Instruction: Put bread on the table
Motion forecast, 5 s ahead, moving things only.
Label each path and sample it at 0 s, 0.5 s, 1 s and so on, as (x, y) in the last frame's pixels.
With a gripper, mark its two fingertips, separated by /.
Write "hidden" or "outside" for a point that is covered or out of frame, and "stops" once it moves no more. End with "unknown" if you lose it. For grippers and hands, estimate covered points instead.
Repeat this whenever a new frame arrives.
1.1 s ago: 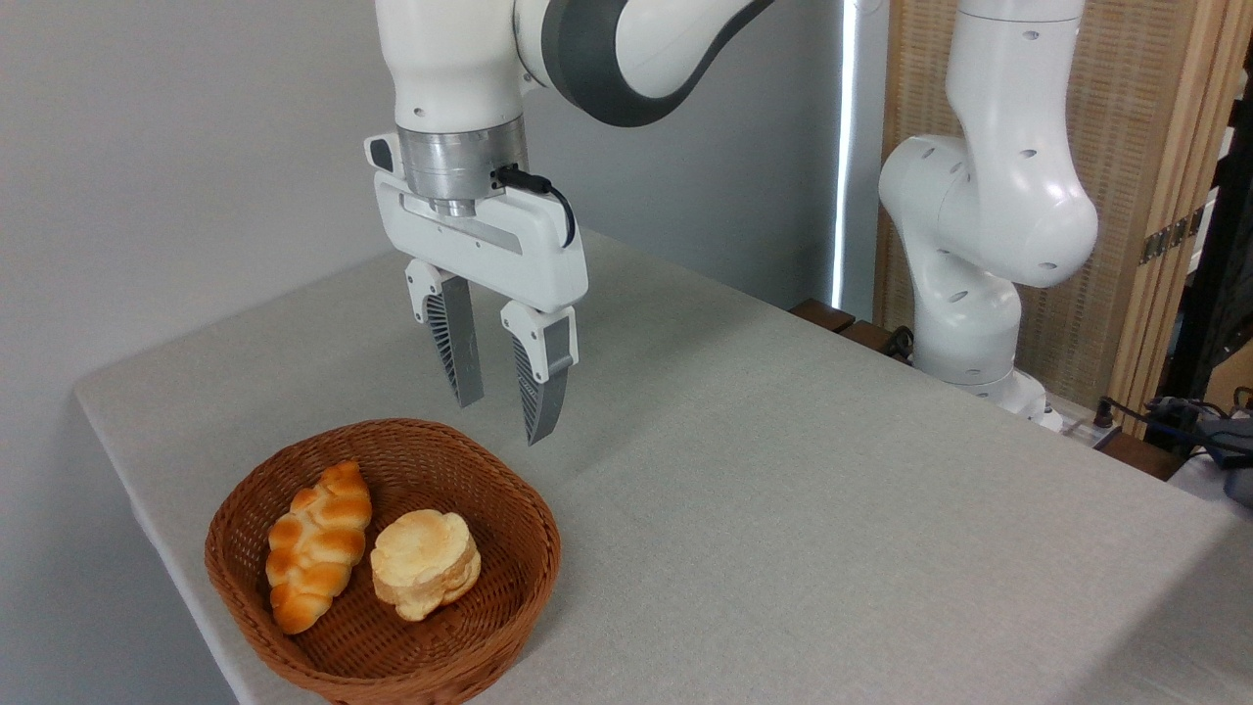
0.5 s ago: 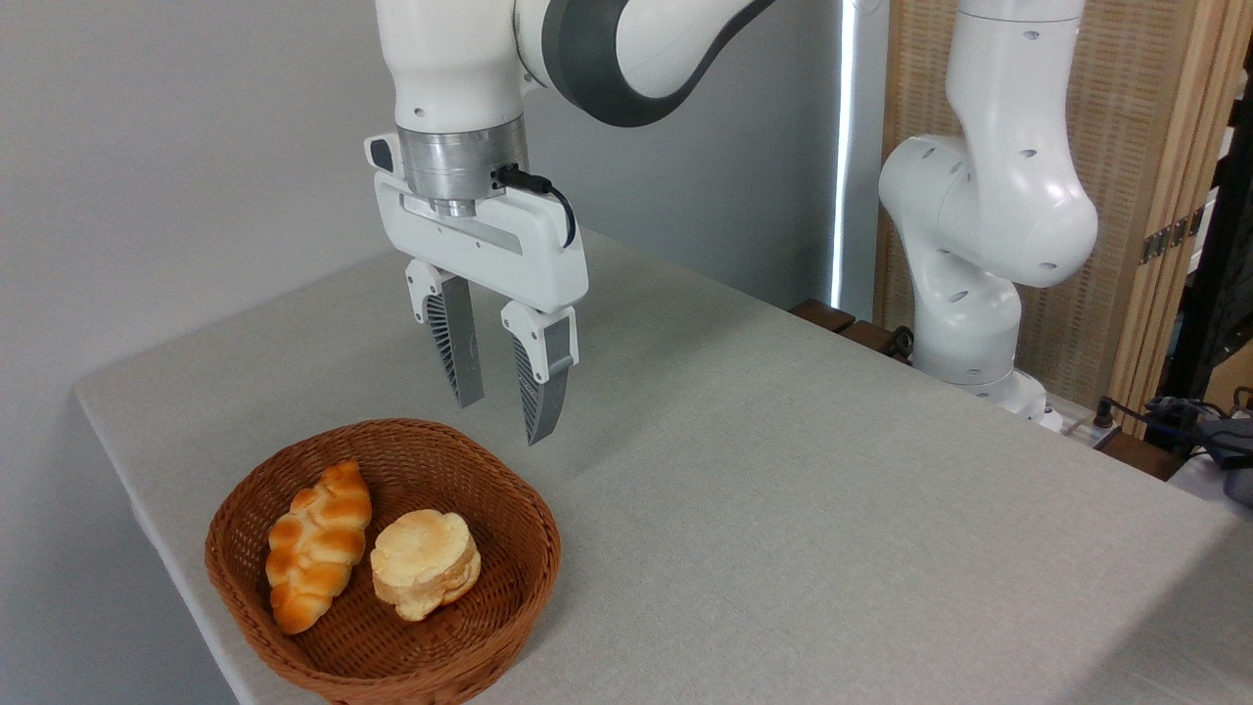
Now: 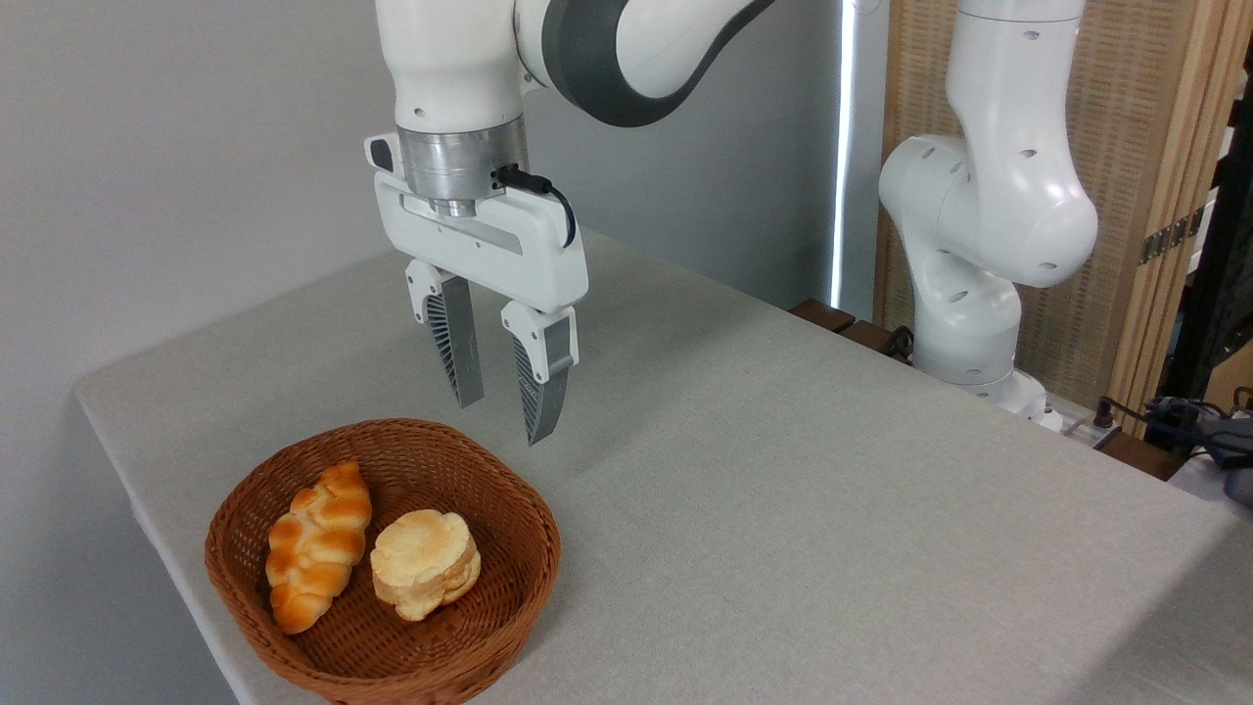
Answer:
round pale bread roll: (425, 564) (425, 564) (425, 564) (425, 564) (425, 564) (425, 564) (423, 563) (421, 562) (416, 541) (454, 471) (545, 432)
robot gripper: (470, 403)/(536, 441) (470, 405)/(536, 442) (451, 429)/(516, 469) (393, 468)/(456, 516) (387, 502)/(446, 553) (395, 523)/(454, 574) (401, 528)/(454, 578) (406, 529)/(451, 578) (401, 504)/(446, 554) (436, 437)/(487, 482) (523, 403)/(574, 442)

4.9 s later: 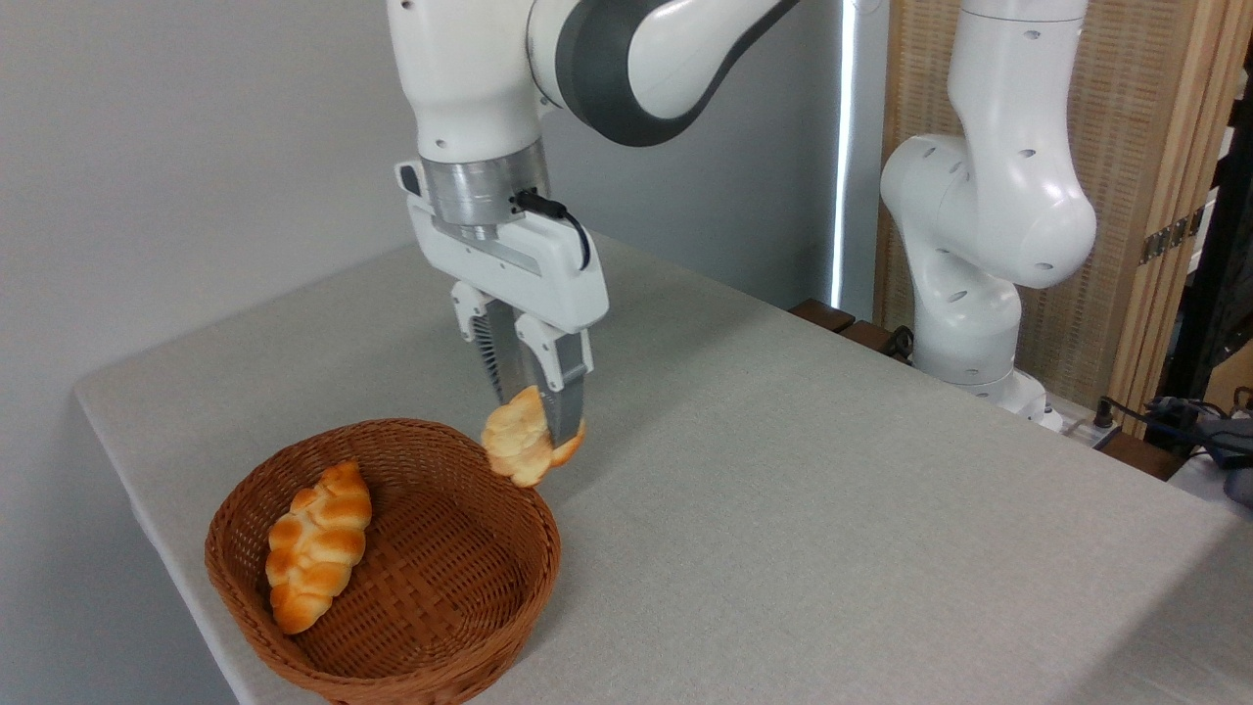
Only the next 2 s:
round pale bread roll: (533, 435) (574, 430) (583, 439) (601, 454) (603, 450)
robot gripper: (511, 405)/(562, 445) (551, 403)/(601, 440) (562, 411)/(609, 448) (552, 421)/(611, 458) (505, 401)/(562, 441)

